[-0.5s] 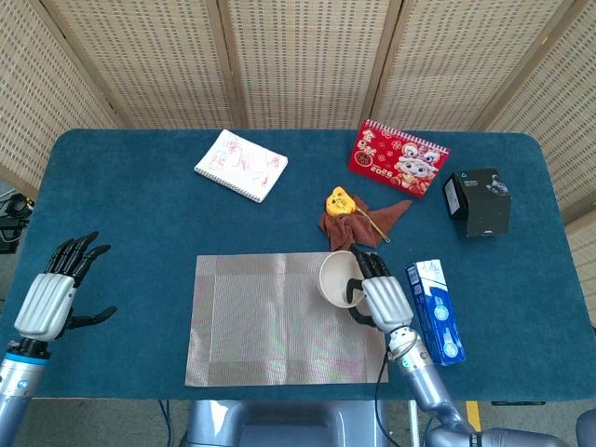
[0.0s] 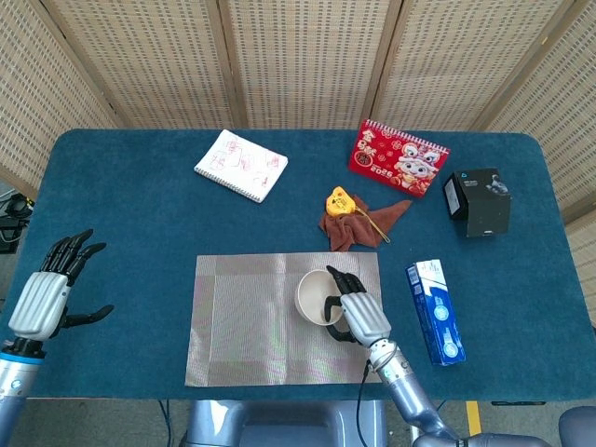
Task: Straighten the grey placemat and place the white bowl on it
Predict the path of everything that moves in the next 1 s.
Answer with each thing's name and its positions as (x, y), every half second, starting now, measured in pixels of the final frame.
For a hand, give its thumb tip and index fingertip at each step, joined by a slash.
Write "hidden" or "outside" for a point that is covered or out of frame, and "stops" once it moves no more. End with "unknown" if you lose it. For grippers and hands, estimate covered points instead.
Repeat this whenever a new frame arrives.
right robot hand: (328, 325)/(328, 320) (332, 333)/(330, 315) (347, 328)/(344, 300)

